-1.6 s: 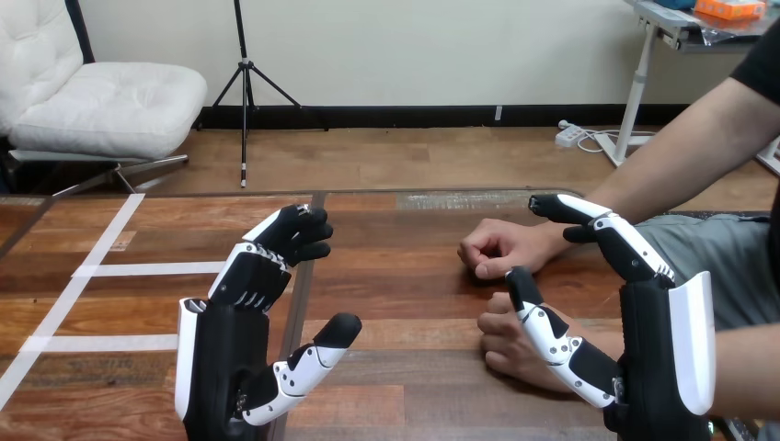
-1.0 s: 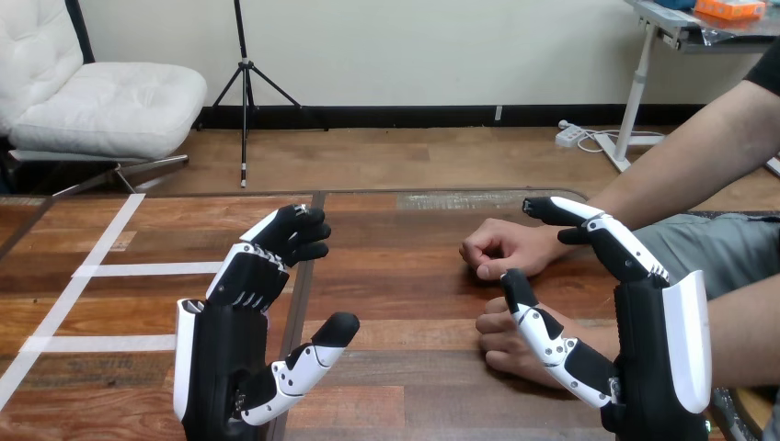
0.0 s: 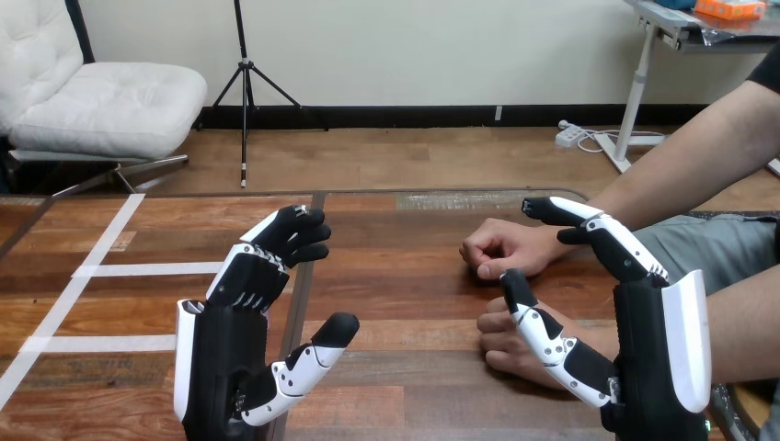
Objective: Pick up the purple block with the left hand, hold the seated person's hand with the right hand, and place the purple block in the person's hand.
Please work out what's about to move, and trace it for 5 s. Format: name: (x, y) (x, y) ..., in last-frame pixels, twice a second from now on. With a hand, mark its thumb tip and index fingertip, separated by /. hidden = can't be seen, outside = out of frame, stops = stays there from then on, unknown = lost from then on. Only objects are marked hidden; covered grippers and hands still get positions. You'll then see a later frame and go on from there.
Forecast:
left robot hand: (352, 318)/(322, 213) (345, 324)/(311, 206) (337, 329)/(300, 198) (328, 323)/(287, 183) (315, 299)/(271, 157) (312, 295)/(273, 156) (317, 304)/(288, 172) (325, 326)/(306, 204) (330, 336)/(317, 224) (330, 337)/(316, 230) (327, 342)/(312, 237)

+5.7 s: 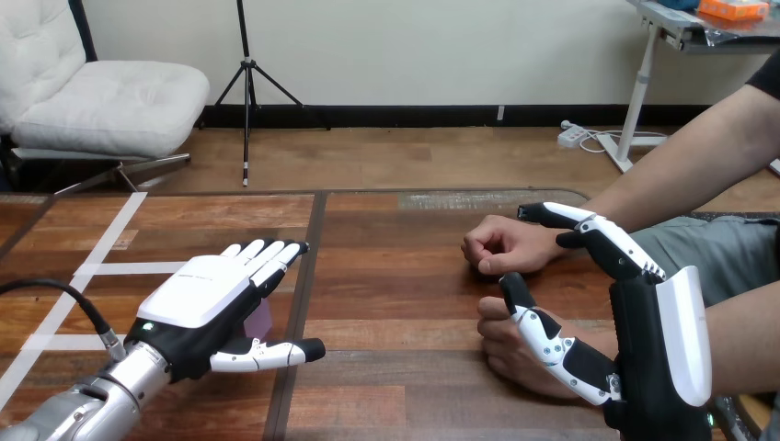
left robot hand: (323, 348)/(306, 247) (316, 348)/(297, 249) (307, 353)/(287, 256) (299, 353)/(277, 260) (292, 349)/(267, 261) (285, 349)/(259, 263) (281, 354)/(253, 269) (282, 349)/(252, 265) (287, 343)/(253, 255) (291, 342)/(257, 247) (292, 344)/(260, 249)

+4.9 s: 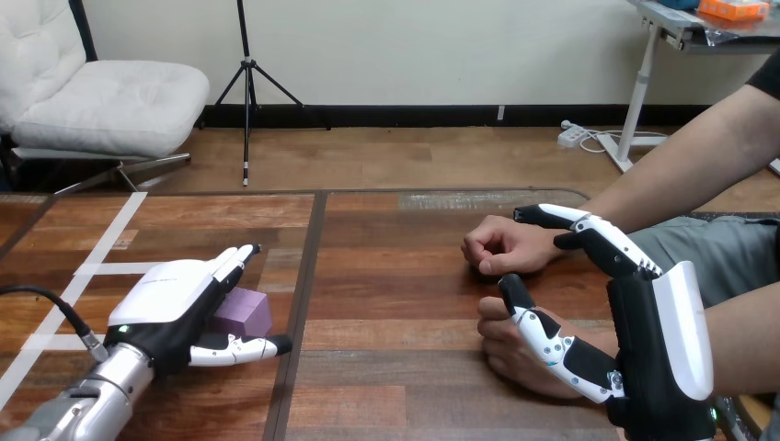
left robot hand: (291, 344)/(258, 247) (297, 345)/(266, 255) (295, 346)/(266, 262) (292, 347)/(267, 269) (288, 348)/(267, 276) (277, 343)/(261, 286) (271, 343)/(255, 296) (272, 344)/(254, 300) (273, 344)/(255, 301) (277, 343)/(259, 300) (285, 340)/(265, 297)

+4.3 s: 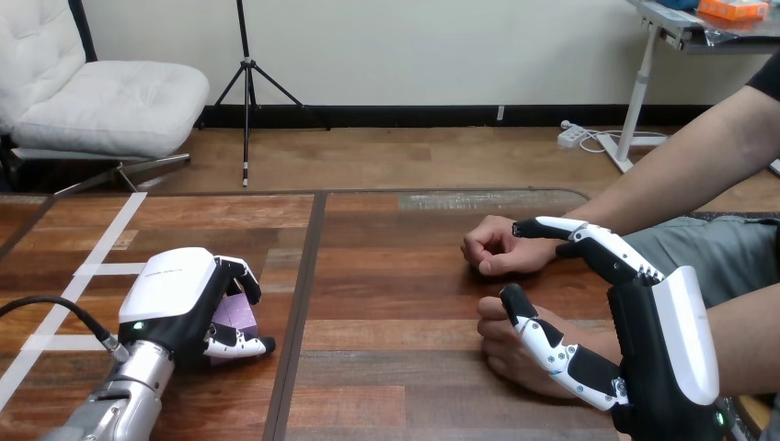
purple block: (229, 326) (235, 326) (241, 326) (250, 318) (260, 306) (264, 300) (266, 301) (272, 303) (289, 298) (306, 291) (318, 289)
left robot hand: (274, 344)/(256, 301) (282, 341)/(262, 298) (289, 339)/(269, 295) (299, 326)/(275, 284) (310, 307)/(283, 266) (315, 299)/(286, 259) (316, 299)/(286, 259) (318, 300)/(288, 259) (331, 296)/(302, 254) (345, 291)/(318, 249) (354, 289)/(328, 247)
right robot hand: (508, 289)/(513, 228) (509, 289)/(515, 225) (509, 290)/(518, 223) (510, 289)/(520, 220) (511, 289)/(522, 218) (512, 288)/(524, 217) (512, 287)/(524, 217) (513, 287)/(526, 216) (525, 310)/(539, 224) (539, 339)/(553, 234) (551, 362)/(562, 246)

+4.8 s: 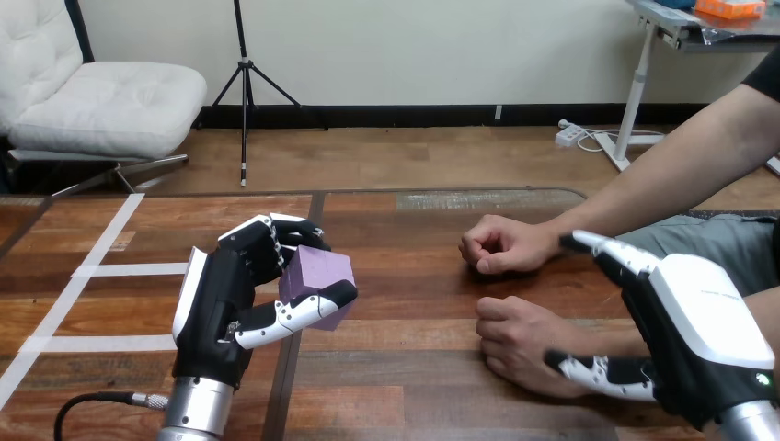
right robot hand: (547, 357)/(562, 240) (556, 370)/(563, 256) (565, 382)/(564, 271) (574, 394)/(565, 287) (585, 404)/(568, 299) (597, 410)/(575, 308) (611, 416)/(584, 316) (620, 418)/(598, 319) (626, 419)/(606, 320) (629, 419)/(608, 322) (633, 419)/(612, 328)

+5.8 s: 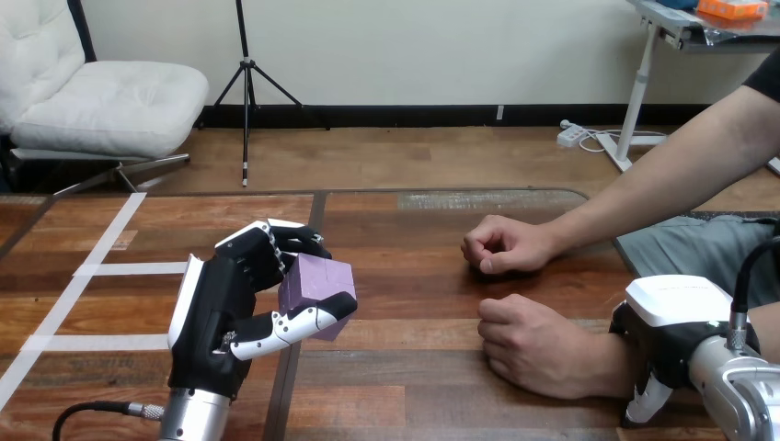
purple block: (317, 296) (316, 296) (314, 300) (311, 300) (308, 301) (306, 301) (309, 302) (316, 303) (324, 303) (342, 307) (353, 308)
left robot hand: (353, 300)/(329, 256) (352, 300)/(328, 256) (351, 303)/(327, 259) (348, 304)/(322, 260) (345, 305)/(319, 261) (344, 305)/(317, 262) (347, 306)/(321, 263) (352, 307)/(328, 263) (358, 307)/(335, 263) (376, 314)/(354, 267) (389, 317)/(367, 268)
right robot hand: (624, 422)/(612, 331) (622, 414)/(611, 331) (623, 408)/(609, 333) (620, 406)/(609, 331) (617, 404)/(608, 330) (615, 402)/(607, 328) (615, 399)/(607, 327) (613, 396)/(606, 326) (610, 394)/(605, 324) (601, 380)/(597, 312) (595, 370)/(591, 302)
human hand on the right: (491, 302)/(483, 313) (491, 302)/(483, 313) (492, 303)/(484, 314) (492, 302)/(483, 313) (491, 301)/(482, 312) (490, 301)/(482, 312) (490, 300)/(481, 312) (481, 303)/(473, 320) (470, 307)/(462, 330) (452, 297)/(436, 334) (446, 279)/(417, 342)

